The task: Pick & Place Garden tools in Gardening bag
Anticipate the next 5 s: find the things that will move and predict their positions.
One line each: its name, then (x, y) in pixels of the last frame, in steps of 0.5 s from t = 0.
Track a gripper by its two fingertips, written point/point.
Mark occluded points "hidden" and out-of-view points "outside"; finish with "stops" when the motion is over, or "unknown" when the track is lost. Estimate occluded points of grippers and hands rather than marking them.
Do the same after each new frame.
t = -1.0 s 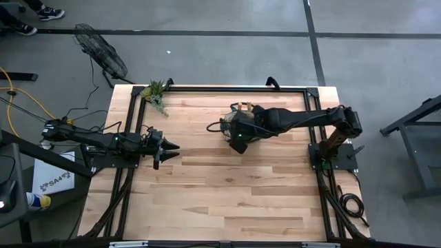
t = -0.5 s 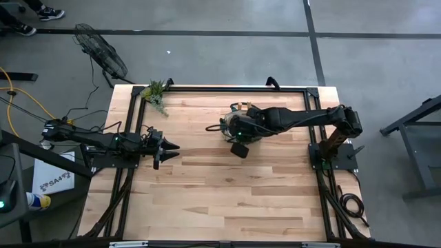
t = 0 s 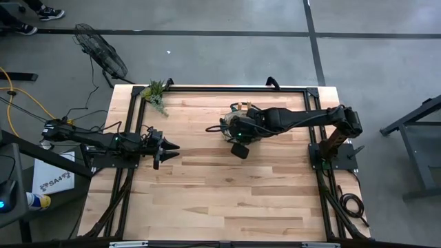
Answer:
robot's right gripper: (238, 136)/(238, 135) (240, 138)/(240, 138) (243, 129)/(243, 129) (259, 116)/(259, 116) (266, 126)/(266, 126) (275, 130)/(275, 130) (275, 131)/(275, 131) (275, 130)/(275, 130) (275, 133)/(275, 133) stops

